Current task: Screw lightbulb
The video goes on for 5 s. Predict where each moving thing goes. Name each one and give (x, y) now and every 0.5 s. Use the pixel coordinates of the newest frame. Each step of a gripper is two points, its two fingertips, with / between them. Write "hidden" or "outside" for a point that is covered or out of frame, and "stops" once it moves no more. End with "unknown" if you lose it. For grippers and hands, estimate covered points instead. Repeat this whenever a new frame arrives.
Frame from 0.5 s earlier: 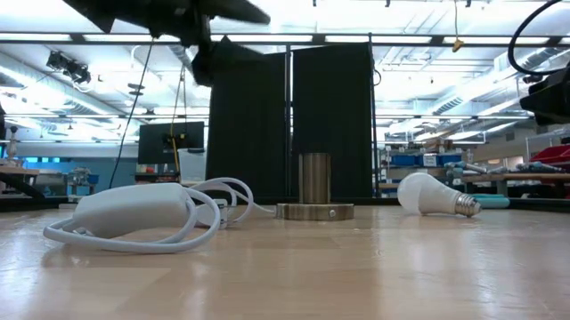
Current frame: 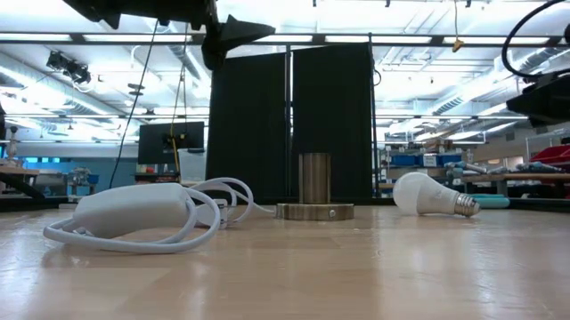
robot's left gripper: (272, 25)/outside (254, 5)/outside (216, 49)/(210, 11) (182, 92)/(171, 59) (163, 94)/(150, 62) (151, 54)/(131, 16) (149, 48)/(128, 9) stops
robot's right gripper: (547, 89)/(509, 103) (469, 101)/(461, 112) (443, 102)/(451, 113) (446, 101)/(460, 112) (450, 103)/(465, 113) (450, 106)/(466, 115) (450, 106)/(465, 115) (450, 106)/(465, 115) (448, 102)/(462, 114) (485, 33)/(456, 50) (523, 38)/(478, 56)

